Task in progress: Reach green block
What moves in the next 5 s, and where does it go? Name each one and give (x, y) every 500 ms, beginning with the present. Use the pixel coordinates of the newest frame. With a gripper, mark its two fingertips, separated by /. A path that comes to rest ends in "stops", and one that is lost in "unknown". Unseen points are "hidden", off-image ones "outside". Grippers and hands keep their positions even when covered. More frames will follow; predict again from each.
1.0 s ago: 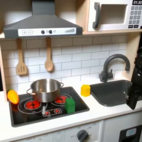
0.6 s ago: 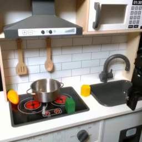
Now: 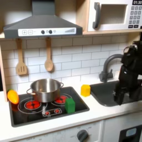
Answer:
gripper: (119, 103)/(131, 100) (103, 100)/(116, 97) (90, 97)/(102, 94) (79, 94)/(90, 91) (68, 94)/(80, 92) (63, 97)/(74, 94) (62, 99)/(73, 97) (63, 99)/(74, 97) (65, 100)/(76, 98) (64, 102)/(75, 100) (64, 106)/(76, 104)

